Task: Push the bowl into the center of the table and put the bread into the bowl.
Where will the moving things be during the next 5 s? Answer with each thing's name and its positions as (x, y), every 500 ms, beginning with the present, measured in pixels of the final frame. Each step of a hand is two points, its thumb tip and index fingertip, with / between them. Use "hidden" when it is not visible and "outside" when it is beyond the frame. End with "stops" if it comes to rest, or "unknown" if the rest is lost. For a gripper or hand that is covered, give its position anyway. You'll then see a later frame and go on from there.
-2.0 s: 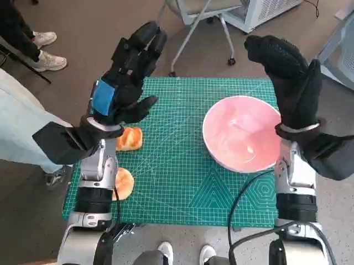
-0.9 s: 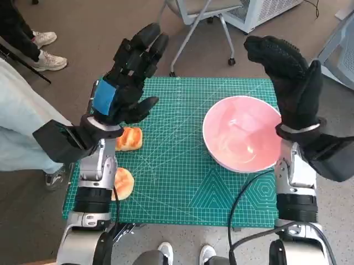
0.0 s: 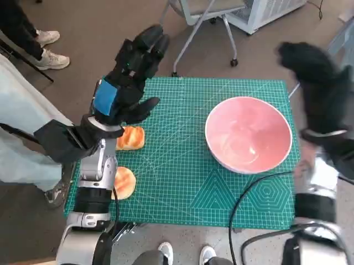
pink bowl: (248, 135) (244, 134) (244, 134) (238, 133) (221, 132) (207, 131) (198, 131) (195, 131) stops
left robot hand: (159, 99)/(160, 26) (158, 97)/(157, 25) (156, 99)/(155, 26) (150, 102)/(147, 31) (142, 105)/(137, 35) (136, 108)/(129, 38) (133, 109)/(124, 39) (133, 109)/(123, 38) (141, 106)/(134, 33) (153, 102)/(150, 23) (150, 113)/(159, 36)
right robot hand: (348, 66)/(282, 47) (353, 83)/(339, 66) (353, 95)/(324, 87) (318, 104)/(292, 97) (294, 99)/(268, 94) (283, 91)/(256, 86) (276, 87)/(249, 83) (287, 65)/(256, 57) (295, 49)/(248, 34) (293, 68)/(229, 49) (295, 68)/(229, 49)

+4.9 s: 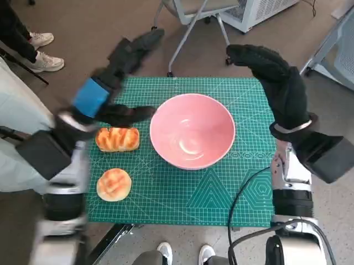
oblong bread roll: (121, 139) (121, 139) (121, 139) (121, 139) hidden hidden hidden (116, 122) (139, 120) (168, 118) (184, 121)
left robot hand: (155, 110)/(163, 31) (128, 124)/(142, 55) (108, 136)/(127, 79) (115, 142)/(134, 98) (123, 153)/(136, 118) (124, 153)/(136, 121) (122, 146)/(134, 114) (120, 138)/(132, 104) (140, 136)/(157, 100) (166, 137)/(190, 98) (178, 138)/(205, 98)
right robot hand: (295, 68)/(228, 49) (295, 68)/(230, 50) (295, 67)/(231, 50) (298, 65)/(233, 48) (299, 64)/(234, 47) (302, 63)/(236, 45) (303, 62)/(236, 45) (304, 62)/(235, 45) (308, 62)/(237, 45) (313, 62)/(241, 45) (316, 63)/(243, 45)

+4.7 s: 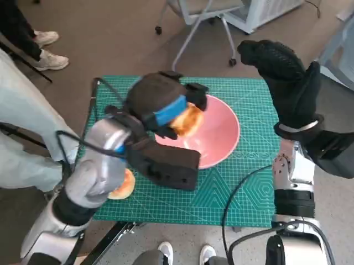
oblong bread roll: (179, 117) (186, 123) (194, 129) (196, 134) (191, 135) stops
left robot hand: (176, 137)/(202, 97) (179, 139)/(207, 98) (182, 140)/(212, 99) (171, 144)/(201, 100) (138, 154)/(166, 100) (106, 171)/(136, 112) (94, 199)/(128, 141) (97, 211)/(133, 155) (103, 211)/(136, 158) (106, 209)/(136, 161) (108, 205)/(136, 162)
right robot hand: (315, 62)/(242, 45) (316, 63)/(243, 45) (317, 65)/(243, 46) (316, 66)/(242, 47) (313, 67)/(239, 49) (309, 67)/(237, 50) (305, 66)/(235, 50) (305, 64)/(234, 48) stops

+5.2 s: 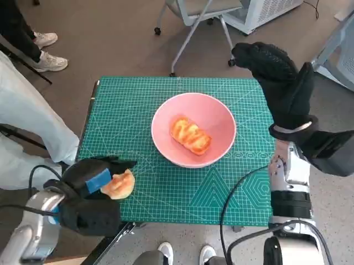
round bread bun: (117, 184) (117, 184) (116, 184) (115, 183) (115, 181) (118, 172) (125, 140) (161, 107) (195, 101) (202, 107) (204, 114)
left robot hand: (110, 203)/(137, 163) (109, 198)/(134, 170) (109, 195)/(132, 175) (108, 194)/(131, 175) (107, 192)/(130, 172) (109, 183)/(132, 163) (115, 154)/(140, 133) (149, 119)/(178, 98) (182, 109)/(212, 92) (191, 115)/(220, 97) (197, 122)/(228, 90)
right robot hand: (308, 63)/(236, 47) (309, 63)/(236, 47) (309, 63)/(236, 47) (310, 63)/(236, 47) (310, 62)/(237, 46) (310, 62)/(237, 46) (310, 63)/(237, 47) (313, 62)/(240, 46) (319, 68)/(245, 51) (325, 70)/(250, 51) (331, 72)/(257, 51)

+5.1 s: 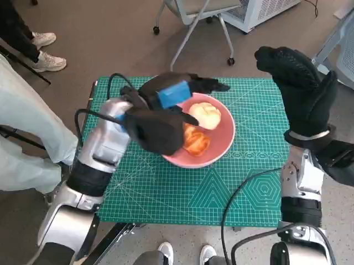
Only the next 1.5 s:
left robot hand: (198, 123)/(230, 88) (195, 102)/(211, 42) (175, 80)/(171, 5) (159, 78)/(146, 4)
right robot hand: (332, 72)/(259, 51) (336, 65)/(260, 44) (339, 57)/(260, 34) (339, 55)/(259, 32)

